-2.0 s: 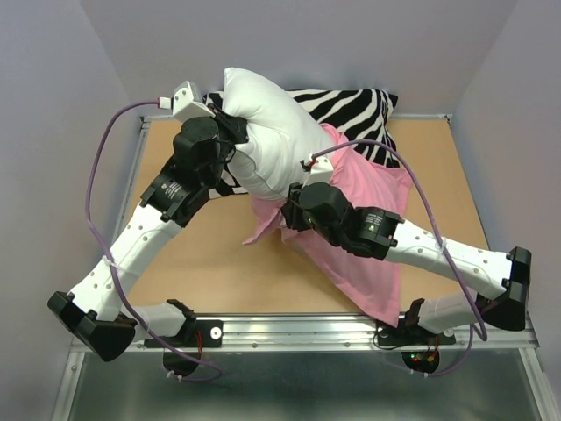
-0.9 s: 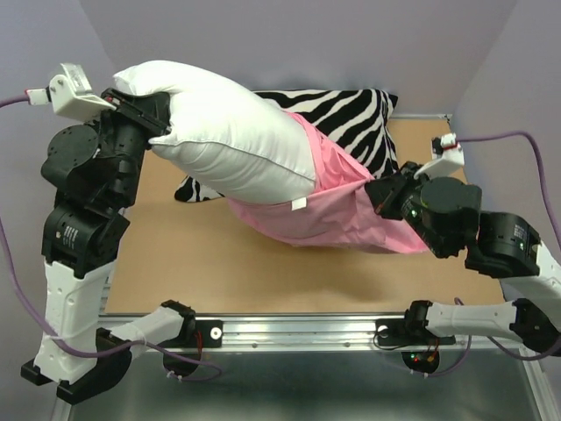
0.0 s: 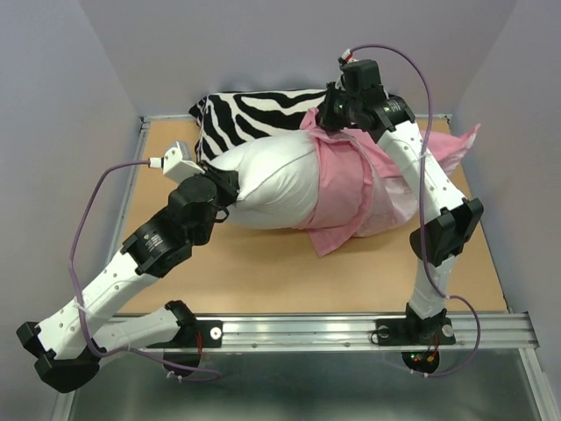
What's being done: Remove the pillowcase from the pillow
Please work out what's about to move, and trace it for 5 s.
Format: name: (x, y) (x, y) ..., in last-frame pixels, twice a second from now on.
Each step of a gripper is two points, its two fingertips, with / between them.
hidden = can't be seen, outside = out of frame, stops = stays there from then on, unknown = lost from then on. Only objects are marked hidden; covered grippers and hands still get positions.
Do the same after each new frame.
white pillow: (307, 182) (281, 180) (276, 180) (276, 180) (276, 179) (274, 175) (266, 183) (256, 203) (248, 202) stops
pink pillowcase: (373, 180) (345, 175) (340, 174) (340, 174) (341, 172) (344, 162) (341, 161) (328, 175) (326, 188) stops
robot's left gripper: (232, 175)/(235, 172) (208, 136)/(239, 123) (243, 217)/(269, 207) (247, 207)/(268, 195) (243, 194)/(256, 184) (250, 187)/(250, 187) (232, 179)/(232, 179) (201, 167)/(201, 167) (207, 170)/(216, 164) (237, 207)/(259, 194) (253, 228)/(275, 215)
robot's right gripper: (315, 119)/(315, 119) (297, 117)/(297, 117) (296, 112)/(301, 113) (313, 123)/(335, 123) (276, 203)/(301, 196) (284, 205)/(297, 203) (332, 187)/(332, 187) (356, 181)/(356, 181) (329, 195)/(329, 195) (312, 195)/(312, 195) (302, 191)/(314, 191)

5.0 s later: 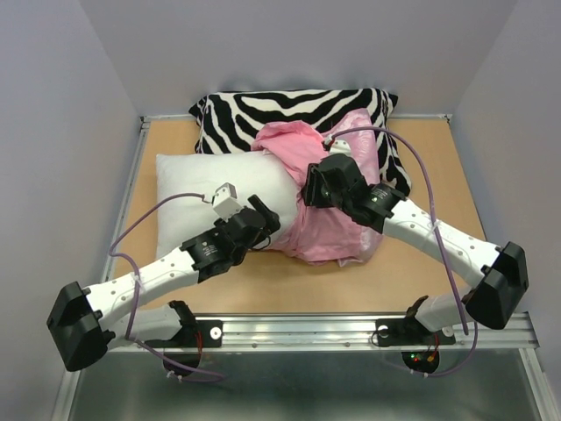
white pillow: (248, 203) (246, 199) (245, 198) (244, 198) (224, 193) (213, 178) (219, 172) (224, 172) (228, 172) (233, 173) (238, 171)
pink pillowcase: (326, 191) (317, 193) (315, 193) (315, 194) (308, 189) (299, 174) (293, 166) (302, 161) (313, 161) (322, 163) (338, 163)
robot's left gripper: (253, 228)/(275, 215) (249, 206)/(249, 206) (247, 207)/(247, 207) (246, 208)/(246, 208) (226, 190)/(226, 190) (189, 163)/(189, 163) (172, 160)/(172, 160) (175, 159)/(175, 159) (178, 159)/(178, 159) stops
robot's right gripper: (302, 191)/(314, 191) (336, 179)/(365, 183) (341, 209)/(367, 214) (344, 210)/(349, 211) (361, 179)/(361, 179) (383, 143)/(383, 143) (387, 141)/(387, 141) (405, 139)/(405, 139) (417, 140)/(417, 140) (431, 140)/(431, 140) (441, 137)/(441, 137)

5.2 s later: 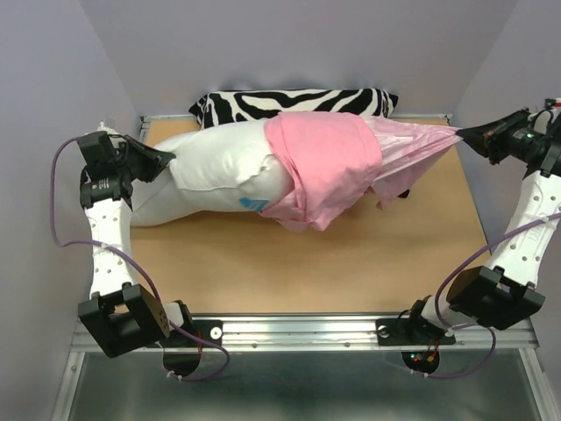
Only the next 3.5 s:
white pillow: (238, 169) (224, 179) (215, 191) (214, 206) (212, 216) (212, 220) stops
pink pillowcase: (347, 162) (393, 190) (415, 209) (406, 213) stops
robot's left gripper: (171, 156)/(171, 156) (153, 167)/(153, 167) (186, 175)/(186, 175) (197, 204)/(198, 204) (184, 205)/(206, 195) (195, 175)/(219, 169) (217, 167)/(243, 163) (211, 165)/(239, 162)
robot's right gripper: (458, 131)/(458, 131) (489, 118)/(489, 118) (428, 132)/(428, 132) (403, 189)/(403, 189) (389, 204)/(410, 220) (354, 161)/(382, 171) (336, 158)/(366, 164) (341, 168)/(371, 172)

